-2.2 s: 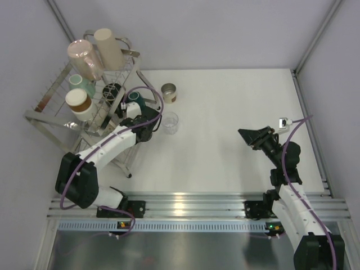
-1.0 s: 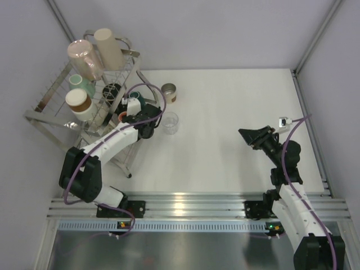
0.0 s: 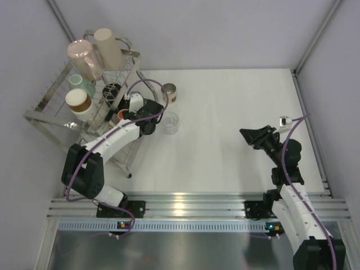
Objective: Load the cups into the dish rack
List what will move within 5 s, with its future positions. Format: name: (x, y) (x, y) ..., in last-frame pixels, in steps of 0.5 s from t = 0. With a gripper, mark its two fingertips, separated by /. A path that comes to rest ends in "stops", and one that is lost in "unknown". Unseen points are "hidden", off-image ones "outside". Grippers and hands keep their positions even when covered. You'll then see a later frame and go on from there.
clear glass cup: (170, 123) (170, 123) (170, 123) (170, 123) (170, 123) (170, 124) (195, 125) (218, 104) (225, 99) (223, 107) (219, 115)
robot's left gripper: (127, 128)/(135, 126) (132, 129)/(141, 127) (141, 122)/(151, 121) (170, 119)/(182, 118) (161, 103)/(181, 104) (154, 113)/(171, 116) (158, 120)/(172, 124) (201, 117)/(212, 115) (215, 110)/(224, 105) (216, 116)/(221, 112) (215, 120)/(217, 115)
robot's right gripper: (241, 129)/(244, 130) (241, 130)/(244, 131) (239, 127)/(242, 128) (205, 113)/(212, 115) (176, 109)/(185, 110) (172, 120)/(177, 119) (199, 131)/(200, 131) (229, 95)/(229, 95) (226, 97)/(226, 97) (229, 101)/(229, 101) (219, 112)/(219, 112)

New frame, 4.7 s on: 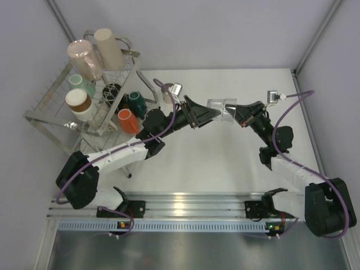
clear glass cup: (222, 110) (217, 118) (193, 113) (163, 128) hidden hidden hidden hidden hidden hidden hidden
robot's left gripper: (218, 115)/(220, 111) (213, 120)/(216, 115) (186, 116)/(194, 112) (151, 136)/(164, 127) (142, 140)/(156, 131) (134, 141)/(149, 132) (130, 144)/(143, 135) (125, 146)/(138, 135) (122, 146)/(135, 136) (116, 148)/(130, 139) (117, 151)/(131, 143)
robot's right gripper: (225, 104)/(225, 104) (218, 114)/(218, 114) (215, 126)/(216, 125) (213, 128)/(215, 128) (214, 128)/(216, 128) (212, 130)/(215, 130) (213, 131)/(216, 131) (214, 131)/(218, 130) stops

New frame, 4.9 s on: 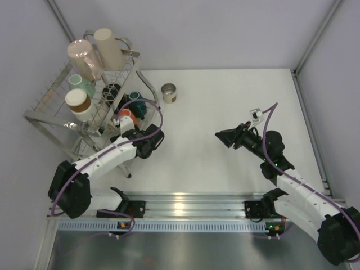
robot's left gripper: (117, 151)/(131, 143) (118, 150)/(132, 142) (118, 145)/(133, 138) (120, 139)/(136, 133) (123, 136)/(134, 133) (141, 144)/(141, 144) (137, 145)/(137, 145) (137, 144)/(137, 144) (138, 143)/(138, 143) (136, 143)/(136, 143) (128, 141)/(128, 141)
robot's right gripper: (216, 133)/(220, 131) (216, 134)/(220, 132) (216, 133)/(220, 132) (216, 134)/(221, 132) (216, 134)/(221, 133) (217, 134)/(222, 133) (221, 133)/(226, 132) (223, 134)/(228, 132) stops

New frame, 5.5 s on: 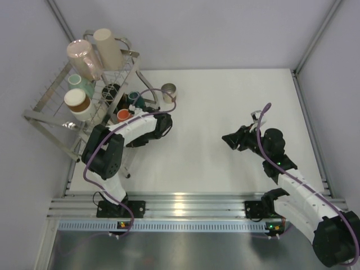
robot's left gripper: (126, 146)/(126, 146) (123, 146)/(123, 146) (119, 141)/(119, 141) (144, 129)/(144, 129) (160, 102)/(180, 100) (141, 91)/(163, 91) (103, 91)/(120, 90) (100, 91)/(118, 88) (98, 90)/(116, 87) (100, 88)/(118, 85) (102, 87)/(122, 83)
robot's right gripper: (223, 136)/(229, 135) (223, 136)/(228, 135) (223, 136)/(229, 134) (221, 132)/(221, 132) (182, 125)/(182, 125) (145, 129)/(145, 129) (126, 148)/(126, 148) (114, 152)/(114, 152) (111, 150)/(111, 150) (106, 148)/(106, 148) (114, 148)/(114, 148)

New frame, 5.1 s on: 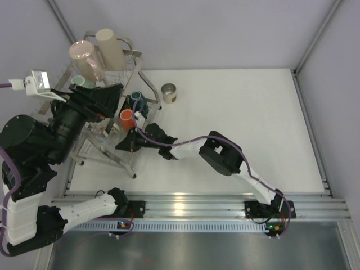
cream metal cup with brown band: (169, 93) (169, 93) (169, 93) (169, 93) (169, 93) (168, 93) (168, 92) (174, 97) (199, 102) (233, 95) (240, 91)
robot's left gripper: (102, 87)/(122, 83) (112, 85)/(133, 82) (135, 83)/(160, 83) (144, 104)/(167, 106) (137, 102)/(159, 101) (149, 104)/(169, 106) (154, 100)/(173, 102) (156, 99)/(174, 101) (166, 100)/(183, 100) (203, 108)/(218, 106) (220, 99)/(229, 97)
robot's right gripper: (116, 148)/(116, 148) (119, 142)/(119, 142) (146, 127)/(146, 127) (175, 90)/(182, 91) (175, 93)/(182, 95) (174, 93)/(180, 95) (172, 91)/(178, 93) (173, 91)/(174, 91) (223, 95)/(223, 95) (246, 97)/(246, 97) (250, 88)/(249, 89)

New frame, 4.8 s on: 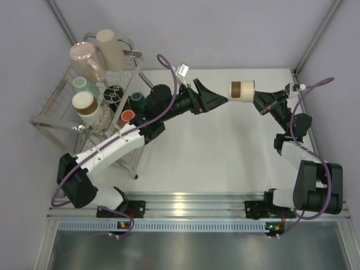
cream metal cup with brown band: (241, 91) (238, 91) (234, 95) (230, 100) (221, 107) (187, 120) hidden hidden hidden hidden hidden
robot's left gripper: (217, 102)/(227, 99) (229, 103)/(238, 101) (227, 101)/(235, 98) (225, 99)/(233, 97) (217, 103)/(228, 101) (168, 121)/(184, 117) (143, 135)/(158, 127) (134, 138)/(148, 129) (132, 139)/(146, 131) (131, 140)/(144, 132) (128, 141)/(141, 132)
robot's right gripper: (249, 91)/(249, 91) (244, 90)/(244, 90) (238, 96)/(238, 96) (232, 102)/(232, 102) (226, 110)/(225, 112) (222, 128)/(221, 131) (221, 129)/(220, 133) (222, 129)/(221, 132) (222, 130)/(221, 132) (223, 129)/(222, 129) (223, 129)/(223, 129)

